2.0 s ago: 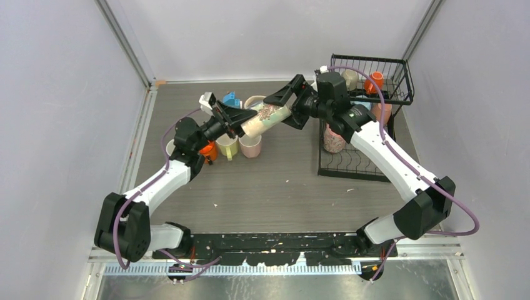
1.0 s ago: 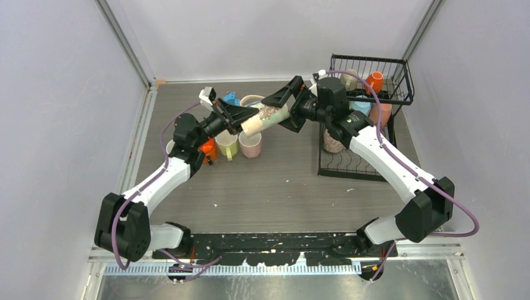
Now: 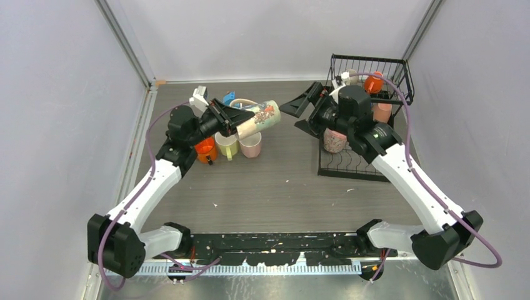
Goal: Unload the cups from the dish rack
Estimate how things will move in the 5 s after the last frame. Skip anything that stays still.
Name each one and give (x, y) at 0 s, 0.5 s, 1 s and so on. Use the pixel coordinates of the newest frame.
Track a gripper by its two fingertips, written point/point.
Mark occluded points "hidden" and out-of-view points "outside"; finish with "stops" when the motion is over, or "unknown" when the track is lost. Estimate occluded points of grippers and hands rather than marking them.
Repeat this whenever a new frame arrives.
cream floral mug: (258, 118) (268, 127) (273, 133) (277, 137) (274, 142) (274, 145) (274, 146) (274, 145) (274, 144) (275, 142) (275, 139)
robot's left gripper: (253, 115)/(253, 113) (265, 120)/(267, 119) (280, 137)/(283, 137) (285, 136)/(288, 138) (283, 142)/(285, 143) (282, 145)/(285, 147) (282, 147)/(284, 148) (280, 145)/(286, 149) (275, 133)/(292, 143) (265, 124)/(289, 135) (233, 130)/(260, 137)
robot's right gripper: (281, 108)/(296, 123) (313, 111)/(334, 125) (331, 120)/(355, 134) (337, 127)/(361, 141) (338, 130)/(362, 144) (337, 131)/(361, 145) (337, 131)/(361, 145) (336, 131)/(360, 145) (335, 132)/(359, 145) (334, 131)/(359, 145) (332, 129)/(358, 141)

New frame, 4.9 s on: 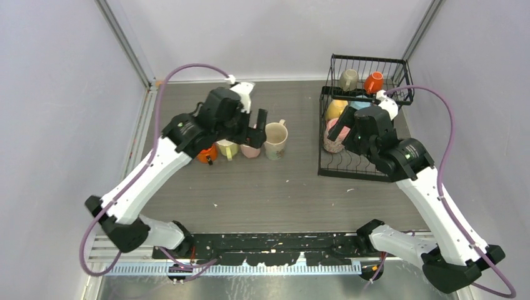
pink patterned mug: (335, 137) (335, 137) (335, 137) (335, 138) (335, 139) (338, 145) (339, 151) stops
robot's left gripper: (240, 129)/(266, 137) (229, 137)/(255, 144) (227, 137)/(252, 145) (230, 140)/(254, 147) (232, 141)/(256, 148) (233, 141)/(257, 148) (235, 143)/(259, 150) (235, 143)/(259, 150) (235, 144)/(259, 151) (238, 146)/(262, 152) (248, 149)/(271, 153)
robot's right gripper: (332, 131)/(357, 143) (333, 123)/(358, 134) (333, 114)/(357, 123) (330, 119)/(354, 125) (329, 122)/(353, 128) (331, 131)/(356, 137) (331, 138)/(356, 144) (330, 139)/(355, 145) (330, 140)/(354, 146) (329, 142)/(353, 148) (330, 145)/(353, 152)

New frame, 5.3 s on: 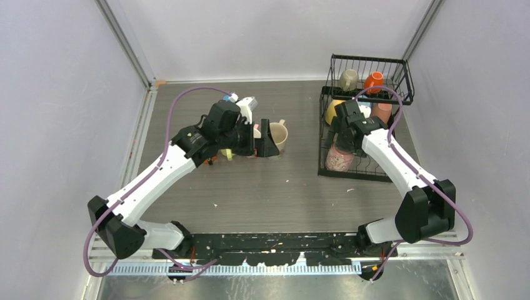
pink patterned mug: (340, 156) (341, 153) (337, 145) (328, 142) (319, 137) (310, 129) (302, 120) (299, 113) (297, 112) (292, 113) (289, 111)
robot's left gripper: (256, 150)/(278, 151) (270, 152)/(289, 149) (282, 148)/(299, 140) (291, 144)/(306, 134) (293, 145)/(305, 136) (297, 137)/(303, 127) (294, 122)/(296, 116) (296, 114)/(296, 112) (296, 111)/(296, 110) (288, 110)/(287, 109) (284, 109)/(284, 108)
robot's right gripper: (331, 146)/(355, 154) (335, 139)/(358, 148) (333, 131)/(356, 142) (326, 127)/(348, 141) (318, 123)/(337, 138) (310, 113)/(326, 131) (303, 102)/(311, 121) (301, 95)/(307, 116) stops

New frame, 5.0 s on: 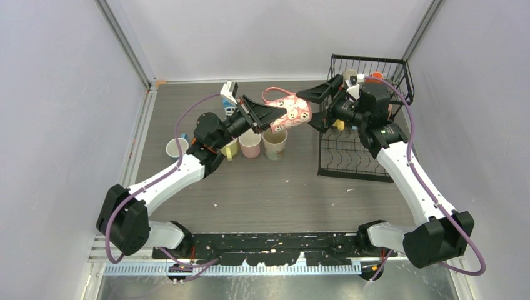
pink patterned mug: (289, 111) (288, 111) (285, 111) (275, 111) (264, 125) (232, 154) (200, 182) (196, 182) (193, 184) (190, 181) (189, 179)
robot's left gripper: (284, 109)/(284, 108) (282, 108)/(282, 107) (281, 108)/(281, 107) (274, 107)/(274, 105) (265, 124)/(265, 123) (233, 160)/(235, 159) (208, 176)/(210, 175) (203, 174)/(205, 172) (199, 175)/(201, 173) (192, 172)/(193, 170) (192, 169)/(193, 166)
robot's right gripper: (299, 94)/(302, 115) (299, 94)/(302, 115) (299, 94)/(303, 115) (304, 91)/(307, 112) (309, 101)/(320, 120) (317, 112)/(334, 128) (317, 115)/(334, 131) stops

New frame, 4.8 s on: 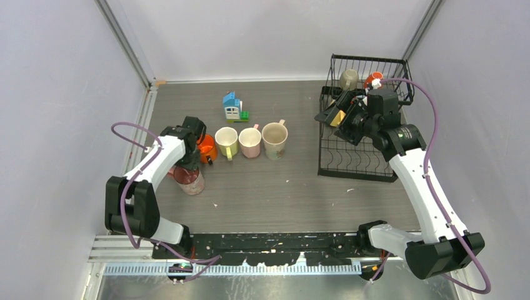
robot's left gripper: (192, 169)/(193, 167) (191, 168)/(193, 162) (191, 164)/(194, 156) (191, 160)/(196, 150) (193, 156)/(200, 143) (191, 156)/(205, 134) (200, 155)/(220, 140) (214, 155)/(233, 146) (219, 157)/(238, 149) (223, 158)/(242, 151) (224, 160)/(244, 152)
robot's right gripper: (317, 118)/(335, 132) (316, 118)/(335, 132) (316, 119)/(334, 133) (315, 119)/(333, 133) (314, 119)/(332, 133) (316, 119)/(334, 134) (327, 114)/(347, 129) (340, 113)/(359, 129) (339, 112)/(355, 126) (337, 116)/(350, 127) (337, 117)/(348, 125)

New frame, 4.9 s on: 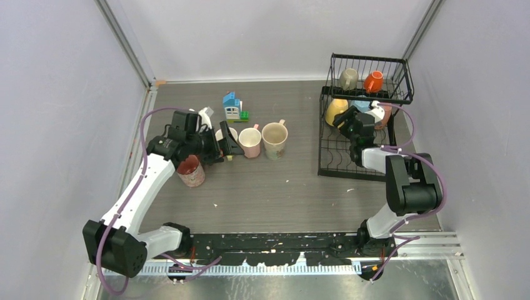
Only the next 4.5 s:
rounded yellow mug: (336, 112) (336, 112) (336, 112) (338, 112) (340, 112) (340, 115) (340, 118) (344, 123) (348, 126) (347, 127)
robot's right gripper: (337, 116)/(349, 125) (335, 120)/(345, 127) (334, 122)/(342, 127) (335, 124)/(341, 127) (335, 126)/(339, 128) (326, 132)/(330, 133) (330, 133)/(334, 134) (332, 140)/(337, 141) (331, 138)/(343, 142) (330, 134)/(343, 141)

